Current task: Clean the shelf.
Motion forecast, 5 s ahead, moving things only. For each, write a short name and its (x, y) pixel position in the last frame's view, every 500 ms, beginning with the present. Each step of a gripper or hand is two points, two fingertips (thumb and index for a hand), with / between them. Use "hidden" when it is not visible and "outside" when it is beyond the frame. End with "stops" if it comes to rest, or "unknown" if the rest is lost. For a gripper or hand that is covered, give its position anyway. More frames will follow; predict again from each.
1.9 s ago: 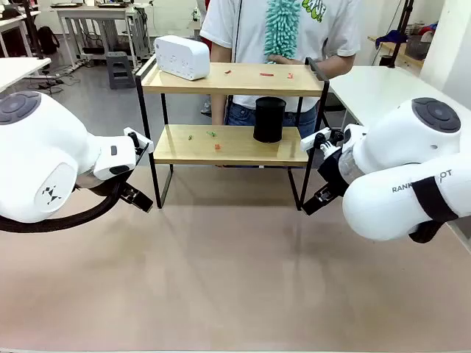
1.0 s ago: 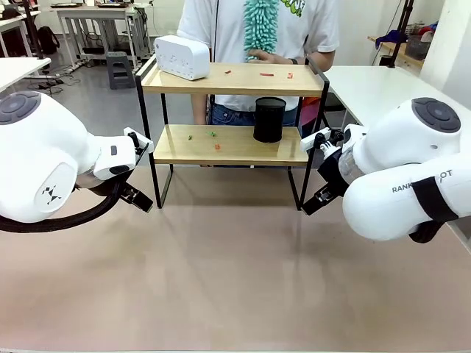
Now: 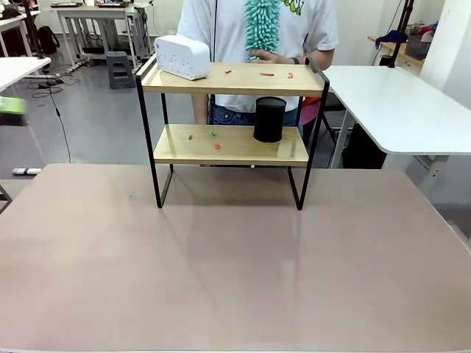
teal microfiber duster: (261, 38) (273, 39) (327, 72) (356, 100) (358, 98) (362, 97) (363, 98) (363, 98) (362, 99) (362, 101) (388, 103)
hand on the left: (208, 160)/(207, 168) (209, 160)/(208, 168) (209, 160)/(208, 168) (209, 160)/(208, 168) (209, 160)/(208, 168) (209, 160)/(208, 168) (209, 160)/(208, 168) (208, 160)/(208, 168) (207, 160)/(206, 168) (202, 159)/(200, 167) (191, 158)/(190, 167)
hand on the right: (250, 52)/(249, 62) (261, 52)/(260, 62) (307, 69)/(302, 80) (335, 85)/(327, 97) (338, 83)/(330, 96) (339, 82)/(331, 96) (339, 82)/(331, 96) (339, 82)/(331, 96) (337, 85)/(330, 98) (325, 127)/(325, 138) (289, 154)/(291, 166)
robot's left gripper: (41, 115)/(42, 123) outside outside outside stops
robot's right gripper: outside outside outside outside outside (395, 116)/(385, 79) (380, 120)/(372, 82) (370, 107)/(369, 100) (371, 111)/(369, 99) (371, 109)/(370, 104) (428, 110)/(426, 105)

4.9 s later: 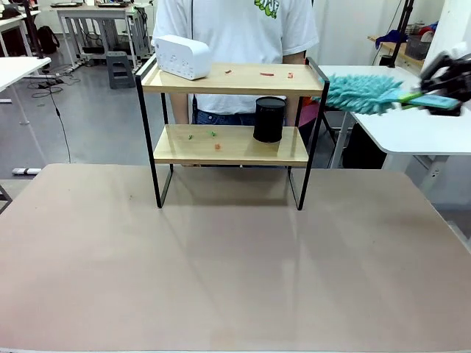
teal microfiber duster: (379, 95) (426, 135) (445, 148) (445, 146) (445, 146) (445, 146) (436, 64) (418, 36) (389, 33) (351, 44) (320, 57)
white power strip: (182, 57) (182, 57) (182, 57) (182, 57) (193, 19) (222, 11) (220, 11) (211, 13) (206, 14) (216, 11) (236, 9)
hand on the left: (191, 158)/(190, 167) outside (101, 119)/(105, 132) (145, 68)/(143, 89) (171, 16)/(188, 29) (206, 21)/(226, 20) (210, 18)/(229, 17) (202, 19)/(221, 19) (197, 21)/(216, 19) (206, 17)/(225, 16) (225, 13)/(245, 13)
robot's right gripper: (404, 107)/(402, 102) outside outside outside outside outside outside (461, 58)/(456, 57) (418, 61)/(412, 60) (365, 77)/(359, 76) (343, 81)/(337, 81)

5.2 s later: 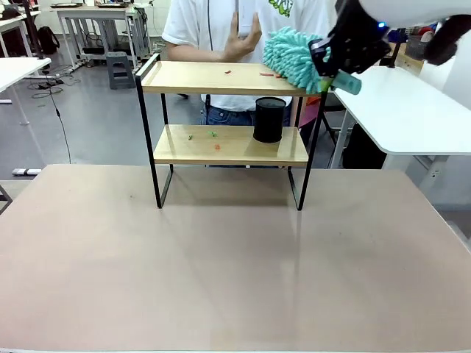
teal microfiber duster: (308, 63) (258, 66) (232, 78) (316, 75) (400, 72) (467, 77) (466, 111) (465, 146) (465, 146) (465, 146) (442, 152)
white power strip: (247, 8) (263, 9) (277, 9) (272, 7) (267, 5) (256, 8) (217, 33) (178, 57) stops
black cylindrical cup: (269, 120) (269, 120) (269, 120) (269, 120) (269, 120) (269, 120) (269, 120) (269, 120) (267, 103) (257, 18) (256, 7)
bent red scrap: (228, 71) (220, 72) hidden hidden hidden (149, 279) stops
straight red scrap: (266, 74) (227, 78) hidden hidden hidden (211, 227) stops
small orange scrap: (278, 76) (225, 76) hidden hidden hidden (227, 255) stops
hand on the left: (235, 12)/(255, 12) (253, 12)/(273, 14) (266, 12)/(286, 15) (261, 10)/(281, 12) (257, 7)/(277, 10) (247, 7)/(265, 9) (213, 18)/(227, 15) (179, 28)/(188, 20) (208, 159)/(206, 167) (197, 159)/(194, 167) (195, 158)/(193, 166)
hand on the right: outside (302, 155)/(304, 165) (309, 159)/(311, 169) (307, 158)/(309, 168) (305, 156)/(307, 167) (301, 150)/(302, 161) (290, 125)/(288, 137) (278, 101)/(274, 113) (277, 96)/(272, 115) (267, 4)/(253, 35) (259, 8)/(251, 22)
robot's right gripper: (329, 87)/(323, 87) (280, 89)/(274, 89) (283, 99)/(280, 100) (372, 85)/(373, 83) (452, 71)/(453, 66) outside outside outside outside outside outside

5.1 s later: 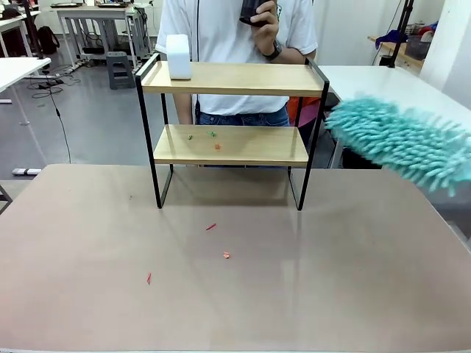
teal microfiber duster: (438, 153) (381, 155) (324, 156) (288, 140) (255, 143) (234, 153) (251, 166) (306, 166) (383, 154) (467, 156) (466, 157)
black cylindrical cup: (255, 5) (255, 7) (255, 8) (267, 11) (274, 7) (279, 7) (279, 6) (278, 5) (278, 7) (279, 8) (274, 23)
small orange scrap: (217, 146) (217, 146) (217, 146) (217, 146) (216, 147) (205, 174) (190, 215) stops
small green scrap: (190, 138) (190, 138) (190, 138) (190, 138) (190, 138) (182, 151) (171, 185) (175, 217) (177, 230) stops
small green scrap: (213, 134) (213, 134) (213, 134) (213, 134) (209, 134) (202, 135) hidden (180, 236) stops
hand on the left: (195, 158)/(193, 166) (196, 158)/(196, 167) (197, 159)/(198, 167) (204, 159)/(204, 168) (217, 159)/(216, 168) stops
hand on the right: (258, 9)/(251, 20) (260, 7)/(251, 24) (263, 6)/(250, 27) (279, 3)/(266, 25) (286, 1)/(272, 21) (291, 1)/(276, 22) (292, 1)/(277, 21) (292, 0)/(276, 20) (292, 0)/(277, 21) (291, 1)/(277, 23) (285, 16)/(273, 37)
robot's right gripper: outside (435, 227)/(433, 225) (357, 190)/(353, 189) (308, 168)/(304, 166) (271, 169)/(267, 167) (241, 179)/(237, 177) (302, 195)/(300, 192) (372, 199)/(373, 196) outside outside outside

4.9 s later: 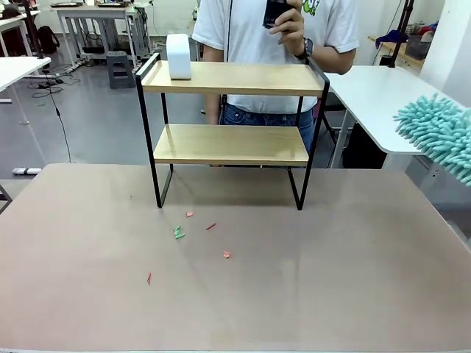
teal microfiber duster: (466, 158) (466, 151) (452, 154) (434, 161) (410, 171) (363, 197) (316, 223) (298, 201) (300, 200) (301, 199) (303, 198)
black cylindrical cup: (277, 9) (261, 81) hidden hidden hidden hidden (274, 121) stops
hand on the right: (289, 1)/(275, 23) (270, 78)/(263, 93) outside outside outside outside (305, 155)/(306, 166) (307, 156)/(308, 167) stops
robot's left gripper: outside outside outside outside (56, 110)/(111, 127) (76, 121)/(127, 136) (158, 152)/(197, 163) (189, 212)/(225, 216) (200, 230)/(226, 232) (213, 233)/(225, 233) (218, 235)/(224, 235)
robot's right gripper: outside outside outside outside outside outside (423, 221)/(428, 221) (399, 201)/(402, 200) (395, 198)/(399, 197) (395, 200)/(399, 199) (392, 198)/(404, 193)

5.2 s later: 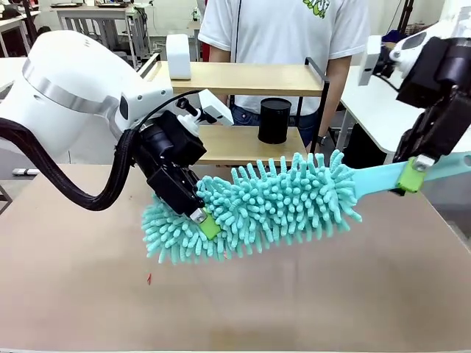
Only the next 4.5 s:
teal microfiber duster: (303, 197) (289, 188) (243, 165) (126, 94) (53, 77) (52, 120) (56, 125) (55, 124) (57, 121) (103, 89)
hand on the left: (225, 159)/(224, 168) (224, 159)/(223, 168) outside outside (217, 159)/(215, 168) (167, 136)/(166, 150) (96, 99)/(92, 114) (90, 92)/(79, 91) (92, 91)/(79, 87) (140, 96)/(133, 101)
hand on the right: (310, 157)/(311, 168) (310, 157)/(311, 168) (309, 157)/(311, 168) (306, 156)/(307, 167) (304, 156)/(304, 167) (301, 155)/(302, 166) (298, 153)/(299, 165) (294, 152)/(295, 164) (291, 152)/(291, 164) (288, 153)/(289, 164)
robot's left gripper: (218, 235)/(223, 235) (209, 232)/(214, 232) (181, 208)/(186, 209) (139, 150)/(145, 149) (15, 95)/(21, 99) (74, 137)/(75, 143) (62, 128)/(64, 135) (63, 131)/(65, 137) (54, 117)/(60, 148) (59, 118)/(66, 147)
robot's right gripper: (391, 189)/(415, 178) (437, 162)/(465, 138) outside stops

